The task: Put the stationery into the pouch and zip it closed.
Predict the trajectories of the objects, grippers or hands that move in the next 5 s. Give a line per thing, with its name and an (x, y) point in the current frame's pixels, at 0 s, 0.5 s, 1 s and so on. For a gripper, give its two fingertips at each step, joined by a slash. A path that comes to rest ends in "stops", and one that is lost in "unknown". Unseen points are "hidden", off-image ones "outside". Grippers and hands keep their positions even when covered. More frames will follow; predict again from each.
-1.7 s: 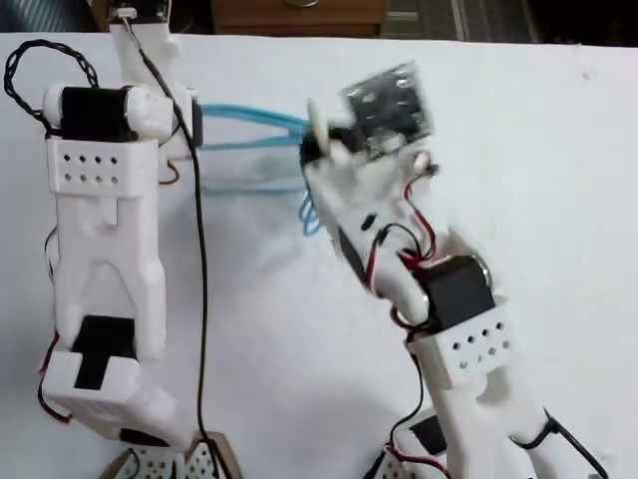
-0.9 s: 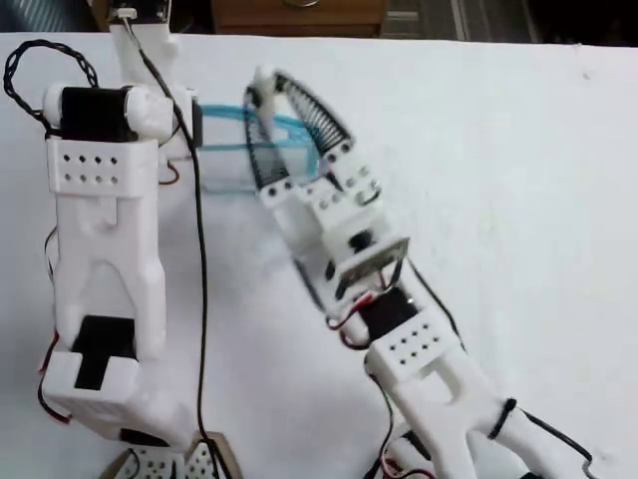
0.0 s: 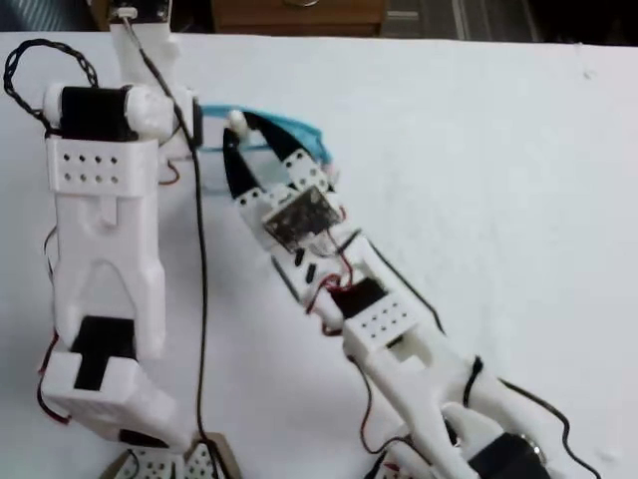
white pen: (239, 128) hidden hidden hidden hidden hidden hidden hidden hidden (257, 145) (238, 151)
right gripper: (227, 128)/(244, 112) (245, 112)/(260, 101) (262, 97)/(275, 90) (275, 98)/(287, 94) (282, 125)/(293, 120) (276, 140)/(287, 136) (280, 139)/(297, 133) (281, 141)/(303, 133) (268, 148)/(291, 141) (311, 127)/(340, 120) (281, 154)/(317, 145)

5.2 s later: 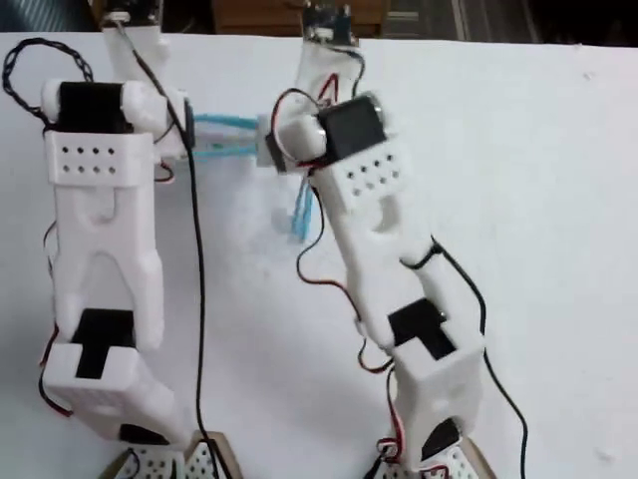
clear pouch with blue trim: (233, 145) (229, 143) (229, 143) (229, 143) (229, 143) (229, 143) (229, 143) (230, 141) (232, 131) (236, 123) (236, 135)
white pen: (232, 143) (231, 143) (231, 143) (231, 143) (231, 143) (231, 143) (231, 143) (231, 141) (233, 131) (237, 127) (236, 142)
right gripper: (285, 146)/(324, 137) (317, 125)/(371, 109) (356, 227)/(418, 210) (342, 206)/(414, 195) (325, 197)/(402, 188) (299, 179)/(371, 169) (290, 183)/(360, 172) (289, 174)/(357, 163) (294, 137)/(354, 123) (317, 110)/(369, 92) (343, 111)/(397, 90)

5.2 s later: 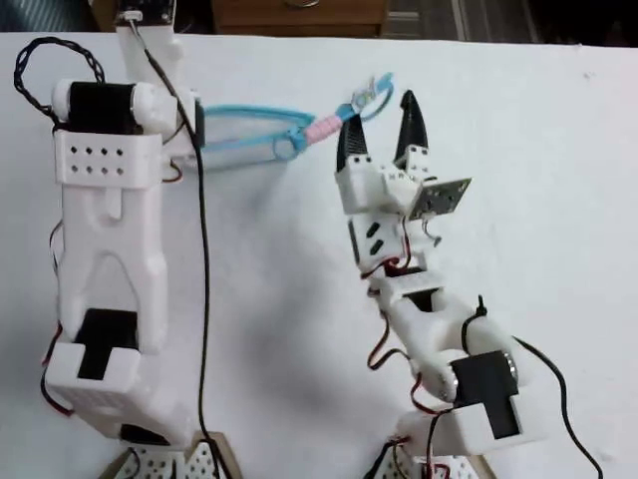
clear pouch with blue trim: (235, 140) (239, 140) (243, 141) (245, 141) stops
white pen: (235, 148) (239, 148) (242, 148) (244, 148) stops
right gripper: (354, 112)/(409, 90) (387, 115)/(441, 102) (419, 119)/(474, 113) (397, 135)/(453, 129) (362, 154)/(420, 145) (326, 174)/(386, 162) (310, 150)/(370, 134) (327, 98)/(390, 92) (344, 124)/(408, 118) (361, 151)/(427, 145) (361, 183)/(426, 175)

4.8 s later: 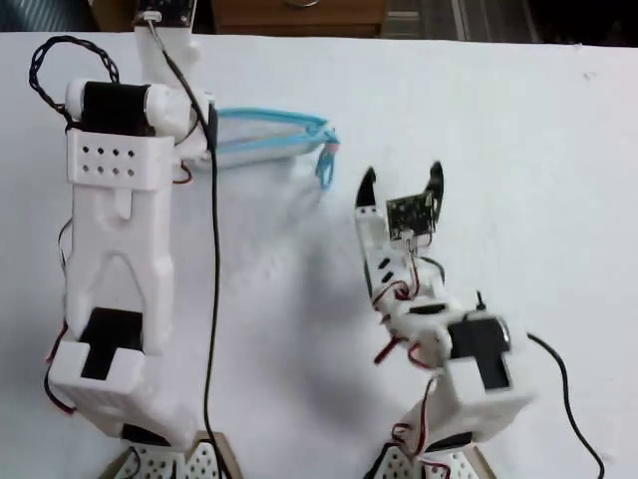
clear pouch with blue trim: (249, 140) (249, 140) (249, 140) (249, 140) (249, 140) (248, 138) (247, 136) (250, 135) (257, 134) (247, 225) (246, 214)
white pen: (248, 147) (248, 147) (248, 147) (248, 147) (248, 147) (247, 145) (246, 143) (247, 147) (249, 154) (265, 200) (253, 205)
left gripper: (182, 144)/(190, 144) (182, 144)/(190, 144) (182, 144)/(190, 144) (182, 144)/(190, 144) (182, 144)/(190, 144) (181, 143)/(189, 143) (180, 143)/(188, 143) (185, 134)/(193, 134) (194, 121)/(202, 121) (195, 81)/(243, 82) (133, 70)/(197, 74)
right gripper: (372, 167)/(438, 161) (346, 209)/(410, 197) (334, 212)/(397, 200) (319, 198)/(383, 186) (311, 188)/(374, 177) (312, 165)/(373, 153) (314, 142)/(372, 129) (331, 127)/(372, 117) (358, 117)/(371, 114) (362, 90)/(370, 86) (362, 28)/(371, 23)

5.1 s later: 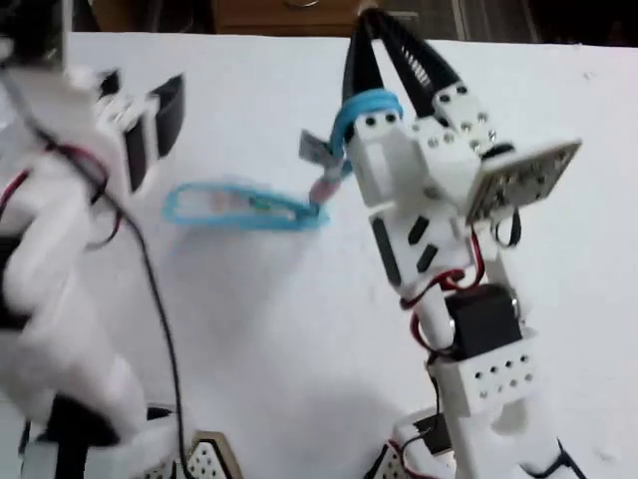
clear pouch with blue trim: (246, 206) (243, 187) (232, 198) (216, 209) (211, 208) (200, 215) (194, 237) (191, 255) (183, 234) (175, 213) (191, 197)
white pen: (249, 204) (266, 208) (267, 217) hidden (214, 230) (204, 242) (194, 271) (189, 297) hidden hidden hidden
left gripper: (118, 70)/(183, 74) (60, 179)/(132, 186) (116, 251)/(192, 269) (175, 242)/(241, 264) (171, 215)/(204, 223) (163, 209)/(181, 210) (160, 234)/(175, 235) (160, 257)/(174, 259) (152, 224)/(166, 225) (144, 192)/(158, 192) (171, 175)/(184, 176)
right gripper: (362, 14)/(371, 9) (280, 0)/(291, 0) (166, 0)/(177, 0) (114, 0)/(124, 0) (124, 0)/(134, 0) outside outside outside outside (329, 0)/(344, 0) (377, 39)/(398, 42)

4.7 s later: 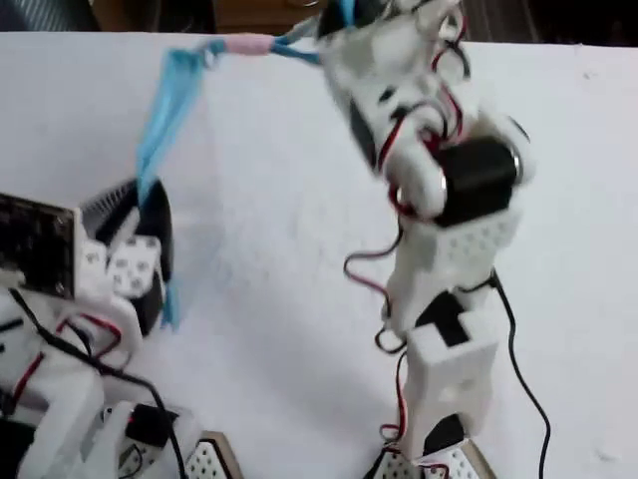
clear pouch with blue trim: (171, 205) (203, 191) (235, 178) (267, 165) (275, 206) (286, 233) (301, 252) (319, 288) (336, 331) stops
green and white glue stick: hidden hidden hidden hidden (257, 202) hidden hidden hidden (309, 316) (304, 319) (304, 319)
left gripper: (141, 179)/(155, 179) (191, 172)/(203, 175) (242, 166)/(252, 171) (292, 160)/(300, 167) (326, 208)/(334, 225) (349, 230)/(356, 276) (350, 232)/(359, 303) (276, 200)/(314, 258) (154, 181)/(213, 208) (65, 235)/(92, 239) (98, 273)/(117, 276)
right gripper: (329, 0)/(344, 0) (409, 65)/(434, 69) (488, 130)/(523, 138) (568, 195)/(613, 208) (573, 202)/(618, 215) (573, 202)/(618, 215) (573, 202)/(618, 215) (573, 202)/(618, 215) (559, 215)/(599, 227) (523, 249)/(550, 256) (464, 274)/(482, 275)

